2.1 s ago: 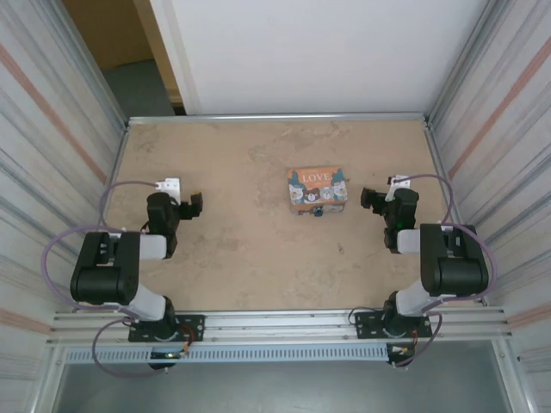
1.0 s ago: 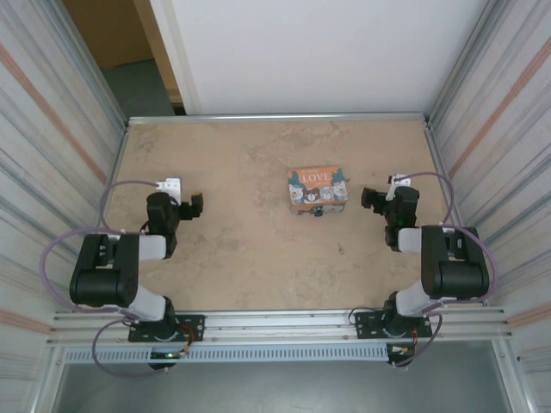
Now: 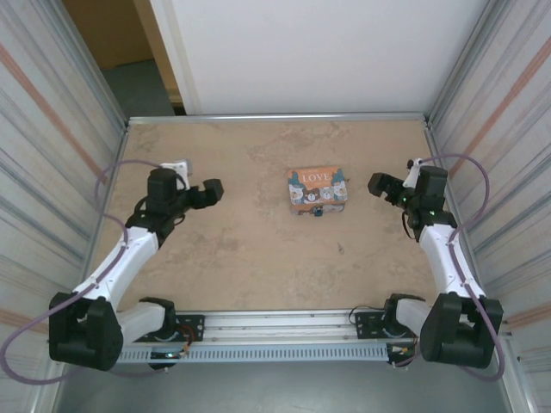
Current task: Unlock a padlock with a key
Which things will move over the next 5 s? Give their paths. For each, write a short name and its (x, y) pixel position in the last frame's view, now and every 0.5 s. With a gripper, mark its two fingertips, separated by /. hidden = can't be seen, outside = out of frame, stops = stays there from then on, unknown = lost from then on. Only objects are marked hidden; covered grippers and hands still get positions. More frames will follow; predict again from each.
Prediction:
orange LOVE tin box: (318, 190) (318, 190) (318, 190) (318, 190) (314, 189) (308, 188) (300, 186) (292, 184) stops
small blue padlock: (318, 212) (318, 212) (318, 212) (318, 212) (313, 210) (306, 209) (296, 206) (287, 204) stops
robot's left gripper: (191, 186)/(217, 181) (249, 193)/(274, 191) (273, 192)/(294, 187) (287, 191)/(305, 185) (293, 188)/(309, 182) (287, 184)/(303, 177) (274, 177)/(290, 169) (266, 174)/(281, 166) (263, 176)/(280, 167) (247, 174)/(265, 166) (241, 188)/(261, 182)
robot's right gripper: (376, 179)/(402, 188) (361, 189)/(384, 200) (347, 188)/(369, 199) (335, 184)/(355, 194) (328, 185)/(348, 195) (320, 186)/(340, 195) (304, 188)/(325, 195) (293, 189)/(315, 196) (294, 187)/(316, 194) (307, 183)/(330, 190) (320, 195)/(345, 201)

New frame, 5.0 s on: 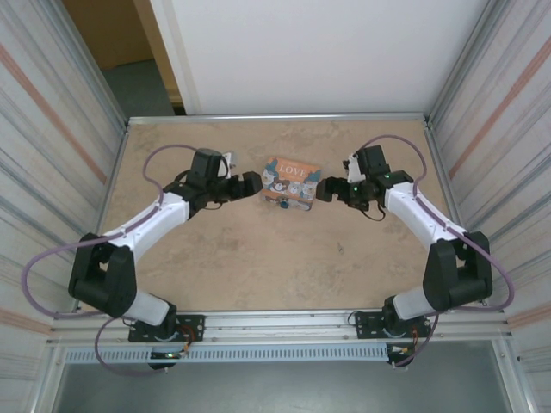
small metal key: (341, 249) (341, 249) (341, 249) (341, 249) (341, 249) (341, 249) hidden hidden hidden (302, 188) (299, 187)
robot's left gripper: (241, 188)/(261, 182) (243, 211)/(265, 208) (244, 222)/(265, 219) (243, 223)/(265, 219) (244, 223)/(266, 219) (244, 223)/(266, 219) (244, 224)/(266, 219) (242, 221)/(265, 216) (248, 195)/(261, 193) (280, 172)/(287, 179) (293, 173)/(298, 181)
robot's right gripper: (320, 195)/(345, 201) (333, 222)/(358, 228) (337, 240)/(356, 244) (336, 245)/(348, 248) (337, 248)/(346, 250) (339, 248)/(345, 249) (340, 247)/(342, 247) (338, 241)/(338, 241) (324, 209)/(324, 209) (310, 190)/(310, 190) (301, 187)/(301, 187)

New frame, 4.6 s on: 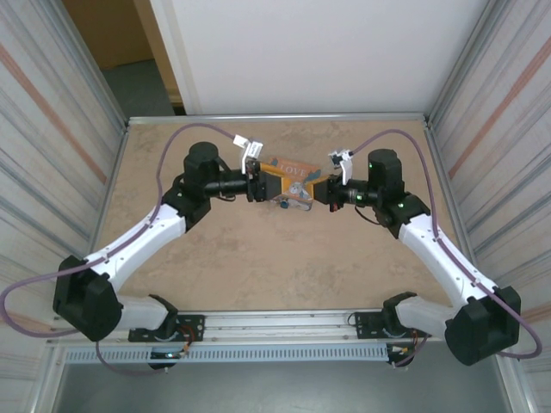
small metal key: (302, 188) (299, 187) (297, 185) (296, 183) (294, 182) stops
robot's left gripper: (284, 171)/(290, 179) (295, 174)/(300, 181) (298, 177)/(299, 179) (297, 176)/(297, 176) (295, 175)/(295, 175) (294, 174)/(294, 174) (293, 174)/(293, 174) (292, 174)/(292, 174) (292, 174)/(292, 174) (291, 174)/(291, 174) (280, 169)/(285, 174)
robot's right gripper: (307, 186)/(307, 186) (300, 186)/(300, 186) (299, 185)/(299, 185) (299, 183)/(303, 177) (295, 184)/(298, 179) (292, 185)/(295, 181) (292, 187)/(296, 183) (293, 184)/(296, 180) (290, 185)/(292, 182) (291, 184)/(291, 184) (296, 186)/(296, 186)

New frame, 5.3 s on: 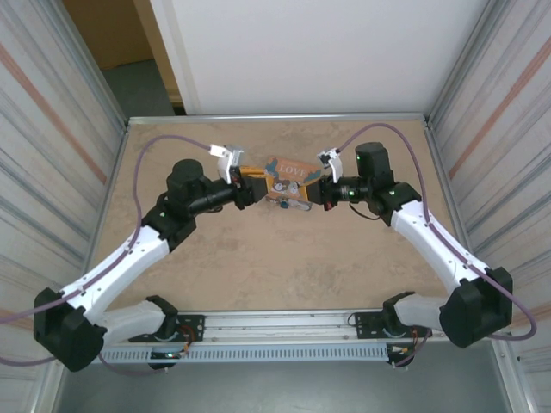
small metal key: (297, 189) (300, 192) hidden hidden hidden (288, 182) stops
robot's left gripper: (262, 170)/(271, 176) (241, 198)/(256, 202) (246, 205)/(263, 205) (259, 206)/(274, 207) (267, 202)/(281, 203) (270, 202)/(283, 202) (272, 203)/(284, 203) (277, 201)/(287, 201) (281, 202)/(290, 201) stops

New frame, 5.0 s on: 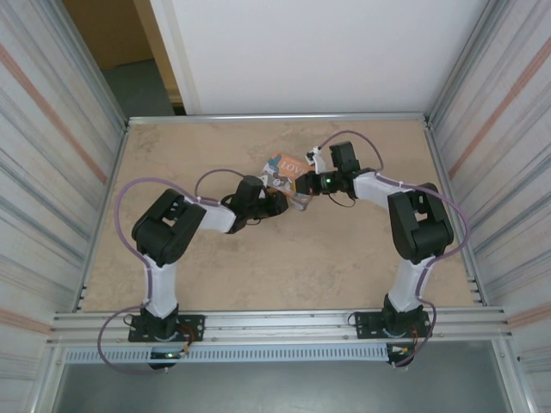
small metal key: (290, 182) (298, 198) hidden hidden hidden hidden hidden hidden hidden hidden (290, 203)
robot's right gripper: (292, 187)/(292, 187) (301, 203)/(301, 203) (302, 235)/(302, 235) (301, 228)/(301, 228) (300, 222)/(300, 222) (299, 218)/(299, 218) (298, 217)/(298, 217) (297, 216)/(297, 216) (297, 213)/(297, 213) (296, 211)/(296, 211) (294, 208)/(294, 208)

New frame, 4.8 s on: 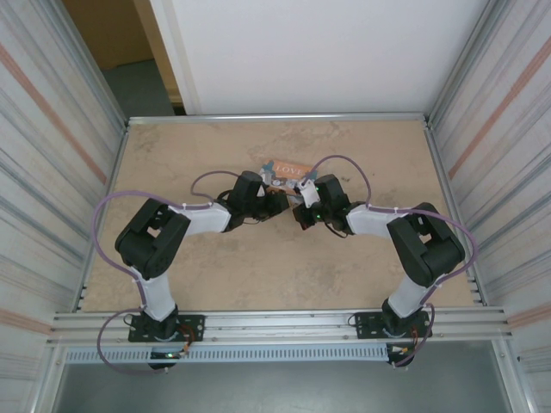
robot's left gripper: (287, 204)/(291, 202) (288, 200)/(291, 198) (287, 198)/(290, 195) (287, 202)/(291, 199) (287, 205)/(291, 201) (272, 205)/(278, 200) (247, 211)/(253, 204) (250, 211)/(255, 204) (264, 213)/(268, 205) (275, 213)/(278, 205) (283, 208)/(285, 202)

